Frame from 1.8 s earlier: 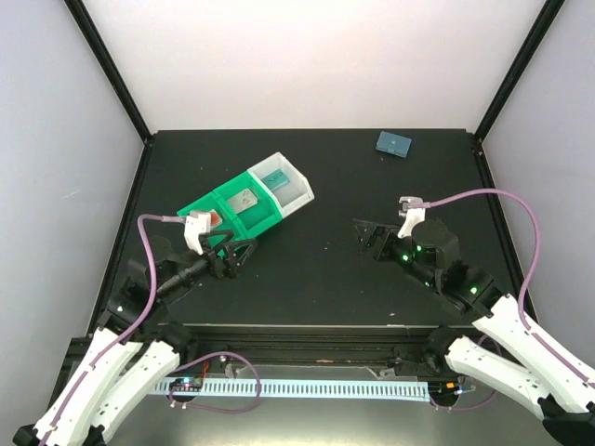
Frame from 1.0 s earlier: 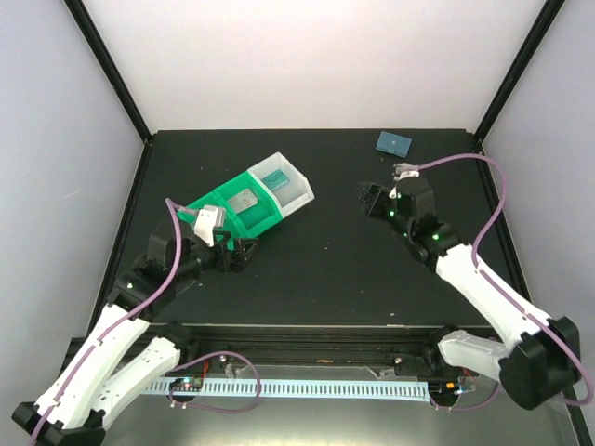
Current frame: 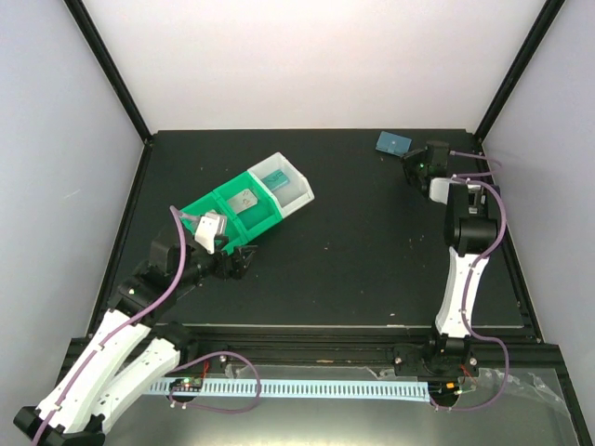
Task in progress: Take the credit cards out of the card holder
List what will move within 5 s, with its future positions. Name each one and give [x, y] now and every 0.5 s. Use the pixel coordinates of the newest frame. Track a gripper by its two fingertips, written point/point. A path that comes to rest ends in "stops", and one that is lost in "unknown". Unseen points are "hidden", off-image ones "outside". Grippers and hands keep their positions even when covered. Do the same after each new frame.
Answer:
blue card holder: [393, 144] [393, 144] [393, 144] [392, 143] [392, 143] [392, 143] [391, 142] [388, 149] [383, 162] [372, 198] [340, 237]
robot's right gripper: [404, 155]/[407, 167] [407, 147]/[409, 159] [407, 149]/[409, 156] [407, 155]/[407, 155] [408, 151]/[409, 156] [407, 146]/[409, 153] [407, 143]/[408, 149] [405, 143]/[405, 143] [400, 161]/[400, 161] [393, 197]/[393, 197] [356, 228]/[356, 228]

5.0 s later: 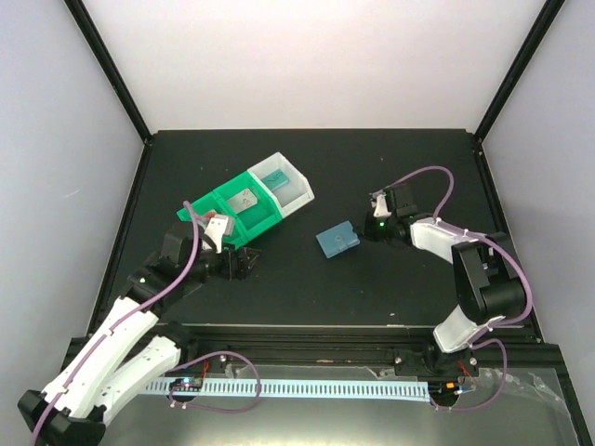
blue card holder: [337, 240] [314, 260] [303, 269] [302, 269] [305, 271] [311, 277] [311, 278] [311, 278] [310, 274] [314, 274] [310, 272]
robot's left gripper: [234, 248]/[261, 254] [248, 261]/[270, 263] [259, 270]/[279, 269] [271, 264]/[288, 262] [286, 272]/[298, 271] [298, 291]/[307, 290] [279, 273]/[295, 272] [249, 268]/[268, 267] [248, 275]/[268, 272] [250, 281]/[269, 278] [250, 283]/[270, 279]
robot's right gripper: [354, 229]/[354, 229] [322, 249]/[322, 249] [312, 251]/[320, 249] [314, 266]/[323, 267] [314, 265]/[322, 266] [318, 267]/[328, 267] [310, 272]/[321, 269] [309, 279]/[320, 275] [312, 272]/[316, 271] [324, 279]/[324, 279] [321, 269]/[321, 269]

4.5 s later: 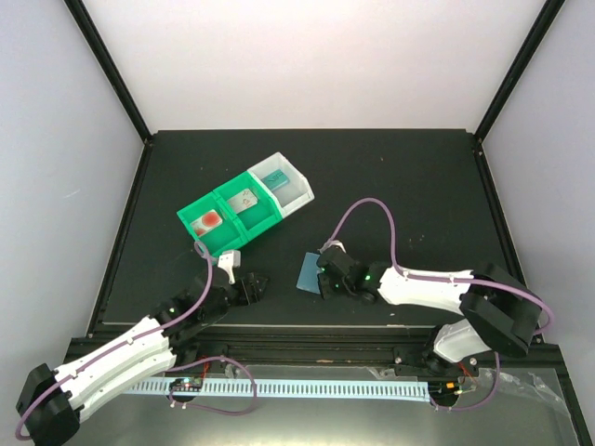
blue card holder: [314, 274] [309, 272] [305, 269] [301, 268] [300, 267] [302, 268] [307, 277] [306, 280] [309, 279] stops
robot's left gripper: [250, 281]/[269, 278] [251, 283]/[270, 279] [264, 281]/[284, 279] [276, 277]/[295, 276] [278, 276]/[293, 276] [285, 274]/[287, 274] [288, 282]/[289, 282] [284, 285]/[285, 285] [287, 284]/[288, 284] [289, 283]/[290, 282] [278, 289]/[289, 284]
robot's right gripper: [324, 279]/[324, 279] [319, 268]/[319, 268] [313, 266]/[313, 266] [309, 265]/[309, 265] [307, 267]/[307, 267] [323, 263]/[324, 263] [321, 270]/[335, 268] [312, 276]/[321, 275] [314, 277]/[324, 276] [321, 274]/[328, 273] [318, 274]/[324, 272]

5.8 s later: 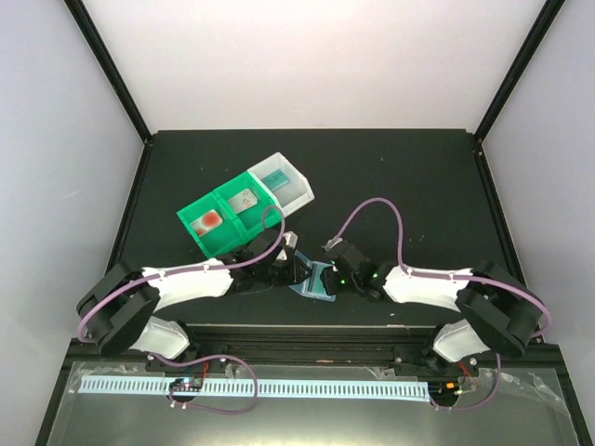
teal VIP card: [321, 280] [322, 279] [321, 278] [320, 277] [318, 277] [315, 277] [313, 278] [311, 276] [300, 270] [284, 261] [273, 255]
robot's left gripper: [305, 274]/[311, 273] [300, 282]/[307, 281] [303, 285]/[311, 283] [308, 282]/[312, 281] [308, 281]/[309, 281] [304, 282]/[305, 282] [303, 283]/[309, 281] [306, 278]/[306, 278] [292, 278]/[292, 278] [278, 266]/[278, 265] [268, 260]/[268, 260]
robot's right gripper: [321, 277]/[327, 275] [328, 280]/[335, 279] [328, 278]/[331, 277] [327, 277]/[329, 276] [327, 277]/[330, 276] [327, 277]/[330, 276] [327, 277]/[330, 276] [327, 276]/[329, 276] [326, 276]/[330, 275] [319, 257]/[324, 254] [310, 280]/[315, 265]

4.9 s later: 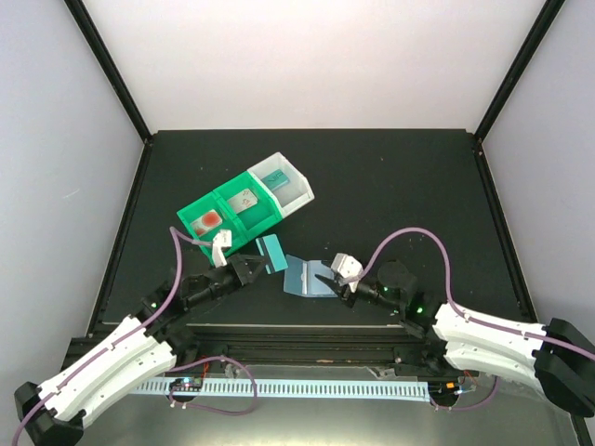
teal VIP card: [271, 254] [280, 259] [285, 264] [286, 263] [293, 265] [300, 258] [288, 254] [282, 252] [281, 251] [279, 244] [270, 223]
robot's left gripper: [267, 260]/[267, 260] [274, 265]/[274, 265] [278, 268]/[278, 268] [279, 269]/[279, 268] [263, 266]/[269, 256] [253, 255]/[261, 257] [264, 261]/[264, 265] [266, 262]/[265, 264] [268, 262]/[267, 263] [267, 259]/[267, 259] [256, 237]/[257, 236]
robot's right gripper: [315, 276]/[321, 264] [299, 286]/[303, 266] [295, 284]/[297, 266] [294, 276]/[294, 276] [308, 267]/[308, 267] [318, 263]/[318, 263] [305, 256]/[305, 256] [299, 252]/[299, 252] [299, 253]/[299, 253] [308, 265]/[319, 262] [319, 275]/[341, 265]

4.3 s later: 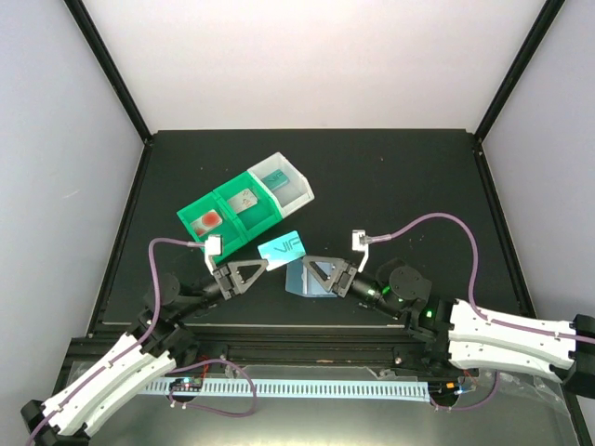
teal VIP card: [282, 251] [273, 230] [265, 210] [261, 192] [265, 180] [268, 173] [275, 172] [273, 178] [272, 181] stops
robot's left gripper: [267, 261]/[267, 261] [259, 247]/[260, 247] [254, 214]/[255, 214] [257, 201]/[257, 200] [261, 185]/[261, 185] [265, 175]/[265, 174] [272, 177]/[272, 177] [267, 187]/[267, 186] [266, 190]/[267, 190] [265, 177]/[266, 176] [265, 177]/[266, 177]
robot's right gripper: [304, 259]/[309, 259] [314, 273]/[333, 266] [327, 277]/[348, 265] [329, 277]/[350, 263] [331, 273]/[355, 257] [331, 269]/[357, 254] stops

